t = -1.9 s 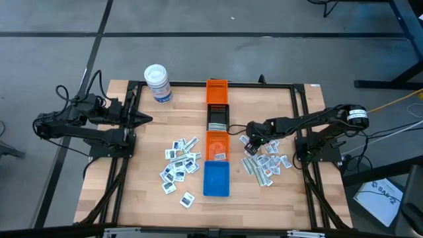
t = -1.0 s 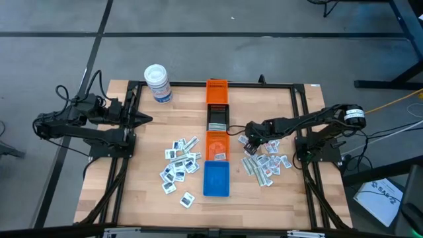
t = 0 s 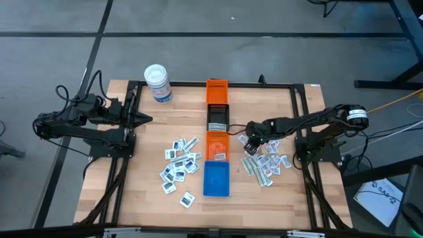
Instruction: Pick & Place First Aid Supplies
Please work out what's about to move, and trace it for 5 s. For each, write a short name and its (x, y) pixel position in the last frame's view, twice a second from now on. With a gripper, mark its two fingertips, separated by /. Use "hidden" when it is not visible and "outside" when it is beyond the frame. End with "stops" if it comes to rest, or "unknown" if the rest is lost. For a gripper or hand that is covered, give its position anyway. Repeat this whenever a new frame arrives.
white first aid packet: (245, 140) (245, 140) (245, 140) (245, 140) (245, 140) (244, 140) (244, 141) (244, 141) (241, 134) (235, 121) (230, 122)
robot's right gripper: (248, 142)/(250, 139) (248, 143)/(250, 140) (247, 143)/(249, 140) (247, 143)/(250, 140) (248, 143)/(250, 140) (246, 143)/(249, 140) (247, 142)/(248, 141) (247, 141)/(247, 141) (247, 132)/(247, 132) (241, 117)/(241, 117) (235, 117)/(235, 117)

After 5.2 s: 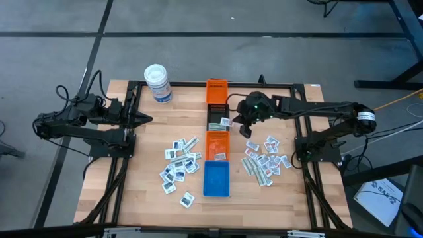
white first aid packet: (227, 122) (222, 139) (219, 145) (217, 142) stops
robot's right gripper: (233, 120)/(233, 120) (227, 135)/(227, 135) (223, 143)/(223, 143) (222, 139)/(222, 138) (224, 140)/(225, 135) (223, 148)/(223, 143) (232, 183)/(232, 177) (243, 187)/(245, 181) (256, 176)/(258, 171) (248, 172)/(251, 167) (241, 153)/(244, 149)

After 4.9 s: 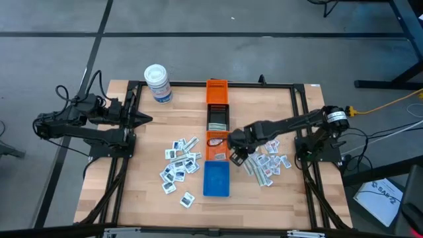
white first aid packet: hidden hidden hidden hidden (251, 145) (250, 145) (249, 143) (242, 132) (229, 122) (221, 126) (218, 139)
robot's right gripper: (240, 154)/(244, 150) (251, 148)/(255, 144) (255, 147)/(258, 143) (252, 147)/(255, 143) (251, 147)/(254, 143) (252, 148)/(254, 146) (251, 146)/(251, 146) (245, 136)/(245, 136) (232, 119)/(232, 119) (222, 125)/(222, 125) (220, 140)/(220, 140)

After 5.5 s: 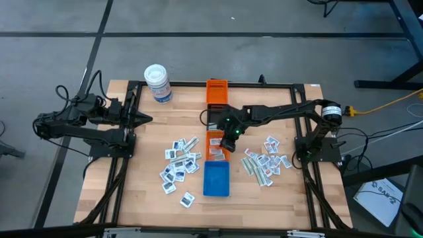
white first aid packet: (251, 154) (251, 154) hidden hidden hidden hidden hidden hidden (222, 120) (218, 139) (216, 147)
robot's right gripper: (220, 146)/(220, 144) (234, 145)/(236, 140) (250, 150)/(254, 145) (249, 152)/(252, 148) (248, 154)/(251, 150) (250, 151)/(250, 151) (242, 138)/(242, 138) (233, 113)/(233, 113) (222, 117)/(222, 117) (218, 142)/(218, 142) (217, 148)/(217, 146)

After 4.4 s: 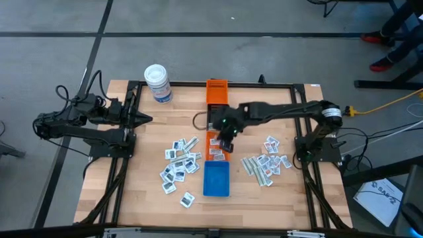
white first aid packet: (219, 138) (217, 145) stops
robot's right gripper: (218, 139)/(218, 139) (217, 148)/(217, 146) (220, 153)/(224, 146) (238, 166)/(246, 161) (251, 175)/(258, 169) (255, 182)/(262, 176) (255, 180)/(261, 175) (254, 179)/(258, 176) (254, 174)/(254, 174) (248, 159)/(248, 158) (234, 128)/(234, 128)

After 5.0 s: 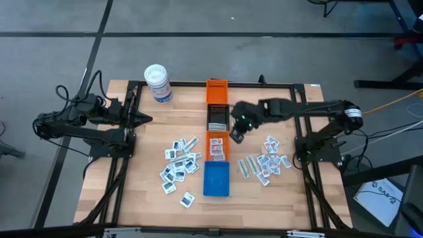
robot's right gripper: (233, 127)/(234, 126) (221, 109)/(221, 109) (217, 118)/(217, 118) (216, 121)/(217, 117) (215, 125)/(219, 118) (222, 154)/(226, 146) (238, 174)/(243, 166) (239, 177)/(245, 170) (243, 171)/(249, 164) (241, 172)/(246, 165) (244, 169)/(246, 166)

